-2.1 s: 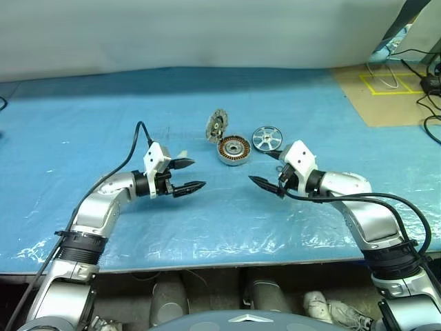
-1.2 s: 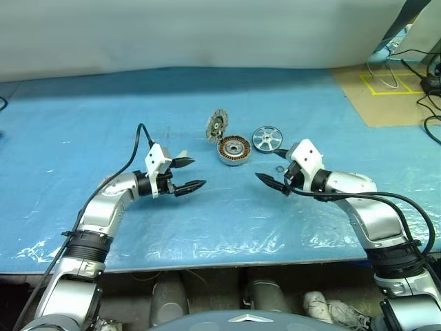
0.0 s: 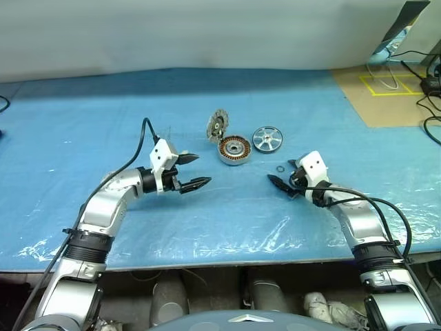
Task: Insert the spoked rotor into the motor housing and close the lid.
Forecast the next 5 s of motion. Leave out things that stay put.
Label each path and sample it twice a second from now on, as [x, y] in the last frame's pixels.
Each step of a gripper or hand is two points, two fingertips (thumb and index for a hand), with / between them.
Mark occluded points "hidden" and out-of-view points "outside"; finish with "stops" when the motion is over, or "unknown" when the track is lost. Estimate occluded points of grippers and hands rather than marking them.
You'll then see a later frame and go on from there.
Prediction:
small dark ring washer: [280, 168] [265, 161] [247, 153] [229, 144] stops
right gripper: [287, 161]/[267, 174] [270, 156]/[257, 165] [250, 148]/[242, 155] [231, 140]/[227, 144] stops

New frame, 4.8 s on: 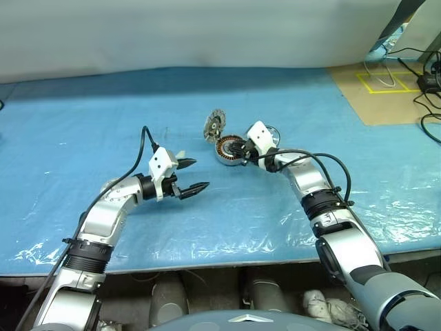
left gripper: [197, 161]/[210, 183] [197, 160]/[210, 182] [198, 160]/[210, 181] [198, 159]/[210, 181] [198, 161]/[211, 182] [198, 160]/[211, 182] [199, 158]/[212, 180] [200, 157]/[214, 178] [202, 156]/[215, 177] [202, 158]/[215, 179] [209, 150]/[224, 171]
right gripper: [231, 143]/[227, 147] [231, 143]/[227, 147] [230, 142]/[227, 146] [228, 145]/[225, 149] [228, 143]/[225, 146] [226, 130]/[223, 133] [236, 120]/[233, 125] [256, 124]/[251, 135] [276, 128]/[269, 145] [267, 131]/[263, 141] [265, 136]/[263, 144]

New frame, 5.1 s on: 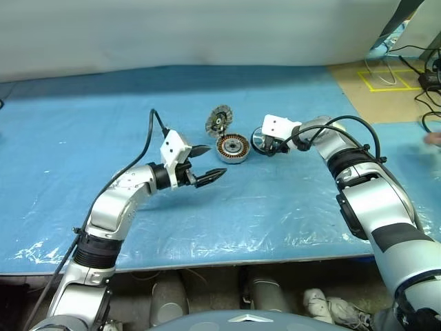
silver spoked rotor: [265, 141] [268, 143] [265, 140] [266, 143] [257, 146] [258, 146] [258, 148] [258, 142] [243, 130] [239, 133] [237, 135]
round gray motor lid: [219, 121] [223, 121] [219, 120] [218, 119] [232, 119] [225, 118] stops
left gripper: [211, 148]/[227, 169] [213, 145]/[229, 167] [313, 82]/[332, 90] [232, 138]/[249, 149] [188, 152]/[203, 174] [192, 148]/[206, 169] [192, 144]/[207, 165] [190, 146]/[205, 167] [192, 148]/[206, 169] [193, 147]/[208, 169] [196, 146]/[211, 168]
right gripper: [265, 137]/[263, 145] [270, 140]/[267, 148] [270, 134]/[266, 146] [271, 137]/[267, 149] [262, 139]/[258, 152] [263, 140]/[258, 153] [263, 142]/[259, 155] [263, 137]/[259, 149] [249, 124]/[245, 137] [244, 127]/[241, 139] [242, 127]/[239, 139]
human hand: [435, 146]/[424, 139] [414, 150]/[410, 136] [407, 145]/[403, 130] outside outside outside outside outside outside outside outside

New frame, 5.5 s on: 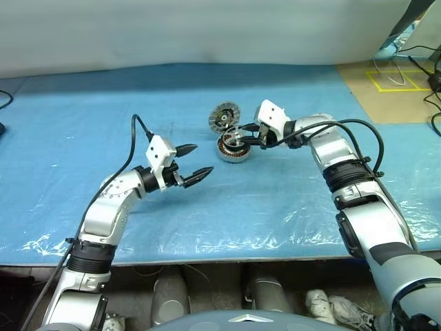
left gripper: [198, 146]/[214, 168] [198, 144]/[214, 165] [198, 143]/[215, 164] [198, 144]/[214, 166] [197, 145]/[213, 166] [196, 145]/[212, 167] [195, 145]/[210, 167] [194, 147]/[209, 169] [193, 150]/[207, 172] [192, 153]/[205, 175] [192, 154]/[207, 176]
right gripper: [240, 128]/[238, 139] [240, 131]/[235, 142] [241, 133]/[235, 143] [240, 134]/[237, 141] [238, 134]/[236, 140] [240, 134]/[238, 139] [242, 134]/[239, 138] [242, 134]/[239, 137] [239, 134]/[236, 136] [240, 134]/[236, 137] [237, 125]/[233, 126]

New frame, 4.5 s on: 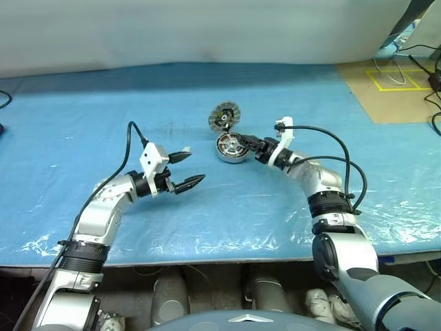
silver spoked rotor: [232, 146] [232, 146] [231, 146] [234, 146] [238, 147] [241, 147] [241, 146] [243, 147] [247, 148] [247, 148] hidden
round gray motor lid: [225, 117] [225, 117] [223, 118] [226, 118] [231, 119] [239, 122] [239, 123] [240, 123] [246, 124] [245, 136] [247, 146]
left gripper: [192, 153]/[205, 175] [192, 154]/[207, 176] [192, 148]/[207, 168] [167, 102]/[185, 110] [205, 109]/[210, 111] [233, 120]/[237, 123] [253, 152]/[256, 157] [229, 56]/[233, 59] [249, 100]/[253, 104] [258, 130]/[262, 135] [247, 147]/[250, 152]
right gripper: [240, 134]/[236, 137] [237, 125]/[233, 126] [225, 140]/[220, 143] [249, 135]/[246, 138] [254, 157]/[251, 159] [261, 156]/[257, 158] [269, 145]/[266, 147] [268, 138]/[265, 139] [272, 139]/[269, 141] [282, 143]/[278, 144] [283, 144]/[279, 145]

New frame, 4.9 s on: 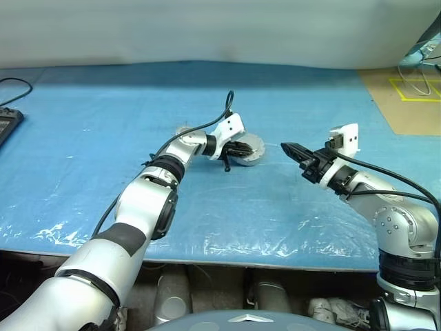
silver spoked rotor: hidden hidden hidden hidden hidden [245, 147] [244, 147] [241, 146] [239, 145] [236, 144] hidden
round gray motor lid: [247, 146] [247, 146] [247, 145] [247, 145] [246, 144] [247, 125] [247, 119] [244, 121] [240, 124] [237, 126] [232, 143]
left gripper: [250, 147]/[253, 152] [236, 149]/[238, 153] [222, 150]/[224, 155] [211, 152]/[213, 156] [210, 142]/[216, 160] [209, 139]/[217, 161] [205, 134]/[214, 155] [201, 132]/[210, 152] [197, 132]/[207, 152] [193, 132]/[204, 151] [196, 134]/[207, 154]
right gripper: [284, 143]/[280, 144] [278, 147]/[275, 148] [273, 151]/[270, 152] [269, 154]/[265, 156] [276, 155]/[260, 163] [275, 154]/[258, 163] [273, 143]/[258, 153] [263, 133]/[251, 141] [250, 124]/[242, 129] [237, 114]/[233, 117] [232, 146]/[229, 149]
human hand: outside outside outside outside [256, 162]/[232, 138] [248, 119]/[248, 119] [269, 97]/[256, 104] outside outside outside outside

